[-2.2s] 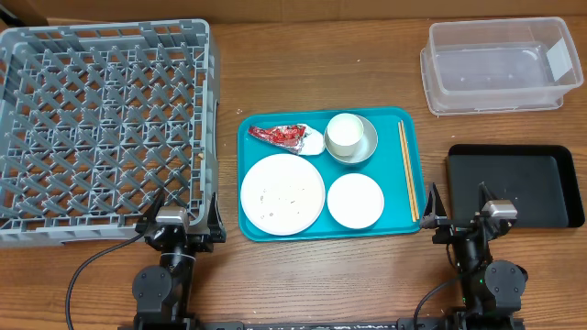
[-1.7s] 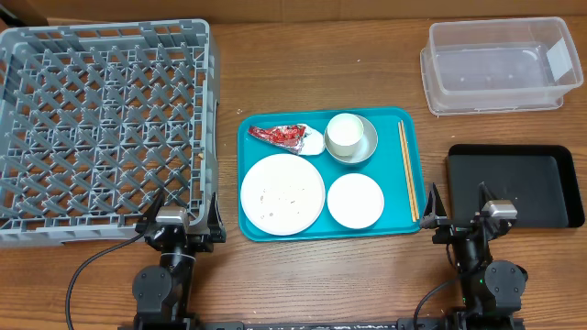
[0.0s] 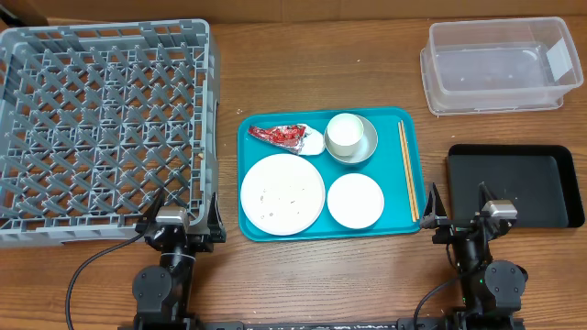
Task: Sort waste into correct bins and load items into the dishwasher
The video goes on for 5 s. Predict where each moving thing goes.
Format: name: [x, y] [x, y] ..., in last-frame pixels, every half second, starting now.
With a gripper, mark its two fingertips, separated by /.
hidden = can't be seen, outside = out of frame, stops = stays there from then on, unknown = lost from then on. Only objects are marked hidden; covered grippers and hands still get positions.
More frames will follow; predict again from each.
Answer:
robot's left gripper: [165, 195]/[212, 195] [168, 184]/[216, 191] [214, 199]/[234, 243] [239, 184]/[272, 208] [296, 188]/[338, 212] [341, 184]/[379, 210] [359, 187]/[385, 210] [365, 208]/[381, 223] [366, 221]/[380, 234] [376, 225]/[377, 225] [397, 202]/[397, 202]

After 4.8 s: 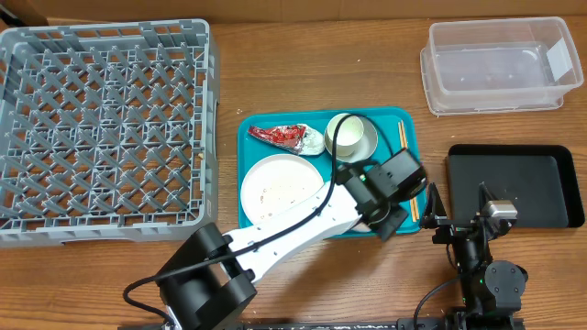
small pinkish-white bowl: hidden [315, 131] [207, 88] [137, 94] [113, 106] [119, 107] [131, 112] [129, 129] [122, 143] stops
robot's left gripper: [384, 218]/[384, 218] [360, 153]/[360, 153] [201, 68]/[201, 68] [118, 85]/[118, 85] [85, 110]/[85, 110] [108, 98]/[108, 98] [113, 97]/[113, 97] [97, 114]/[85, 98] [81, 128]/[55, 102] [61, 94]/[61, 94] [154, 95]/[154, 95]

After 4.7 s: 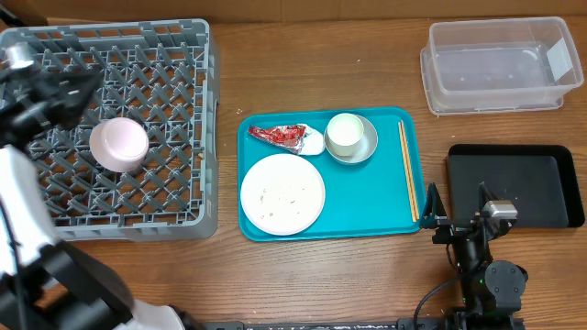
robot's left gripper: [104, 74]/[104, 74] [148, 96]/[148, 96] [136, 128]/[136, 128] [116, 138]/[116, 138] [102, 152]/[102, 152] [136, 89]/[150, 77] [311, 109]/[344, 118] [358, 130]/[382, 152] [358, 134]/[372, 146] [359, 139]/[362, 141] [365, 115]/[365, 115]

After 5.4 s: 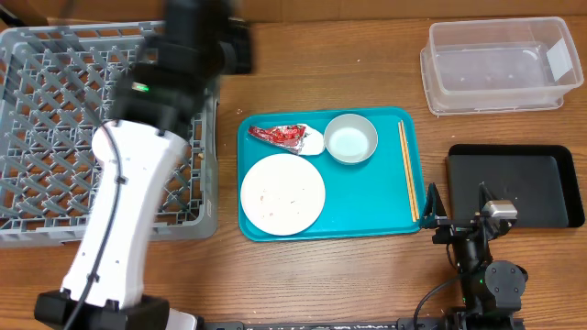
white cup: hidden [144, 57] [146, 82] [137, 89] [125, 91] [120, 93] [112, 103] stops
robot's left gripper: [226, 36]/[226, 36] [133, 41]/[133, 41] [133, 75]/[133, 75] [117, 79]/[117, 79] [106, 84]/[106, 84] [98, 89]/[98, 89] [72, 116]/[61, 104] [53, 102]/[53, 102] [129, 82]/[129, 82] [106, 94]/[106, 94] [115, 96]/[115, 96]

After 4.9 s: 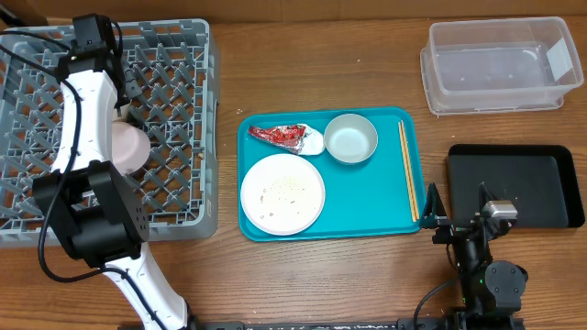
robot's left gripper: [115, 96]/[115, 96] [101, 102]/[101, 102] [118, 84]/[118, 84] [115, 88]/[115, 88] [117, 89]/[118, 89] [118, 99]/[118, 99] [100, 108]/[100, 108] [117, 81]/[117, 81] [120, 77]/[120, 77] [119, 85]/[119, 85] [125, 94]/[125, 94]

